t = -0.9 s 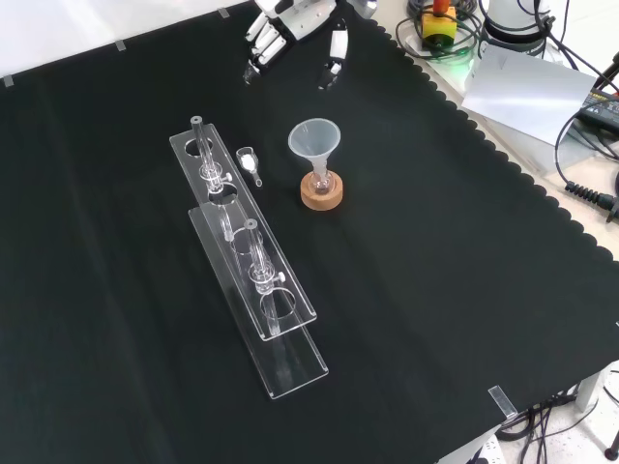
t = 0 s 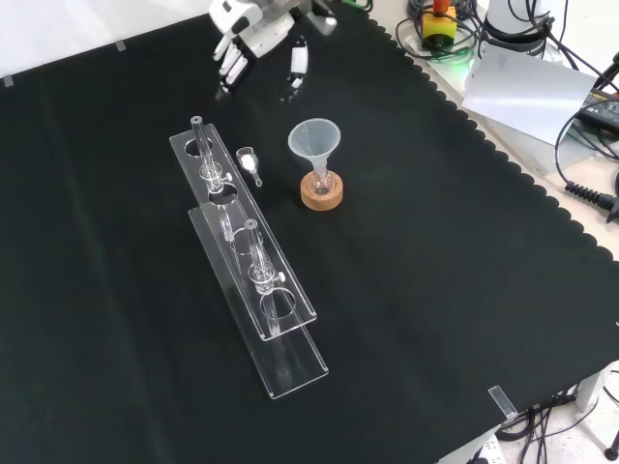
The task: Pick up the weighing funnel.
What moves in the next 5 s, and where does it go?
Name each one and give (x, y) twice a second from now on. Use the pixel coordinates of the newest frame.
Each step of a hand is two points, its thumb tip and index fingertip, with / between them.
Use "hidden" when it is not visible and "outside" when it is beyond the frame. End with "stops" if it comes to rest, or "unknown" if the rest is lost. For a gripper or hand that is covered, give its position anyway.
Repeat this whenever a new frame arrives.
white five-fingered robot hand: (284, 100)/(220, 99) (271, 119)/(216, 118) (261, 138)/(214, 136) (261, 148)/(219, 148) (261, 151)/(222, 152) (261, 156)/(225, 156) (262, 161)/(227, 161) stops

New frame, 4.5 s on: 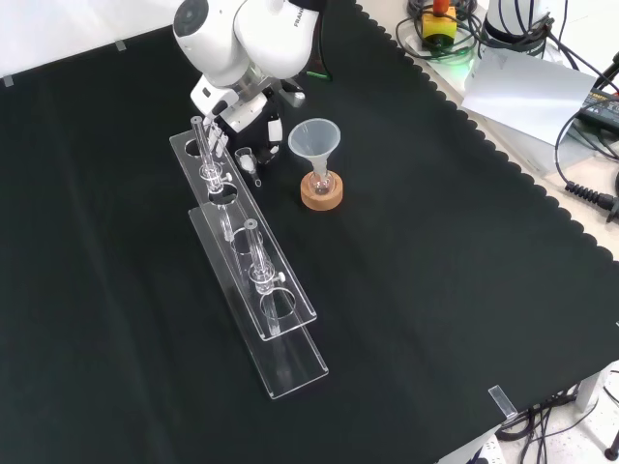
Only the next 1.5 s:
small glass weighing funnel with white powder: (248, 164) (248, 162) (248, 160) (244, 146)
white five-fingered robot hand: (258, 163)/(232, 164) (259, 160)/(232, 162) (259, 157)/(231, 159) (257, 143)/(228, 143)

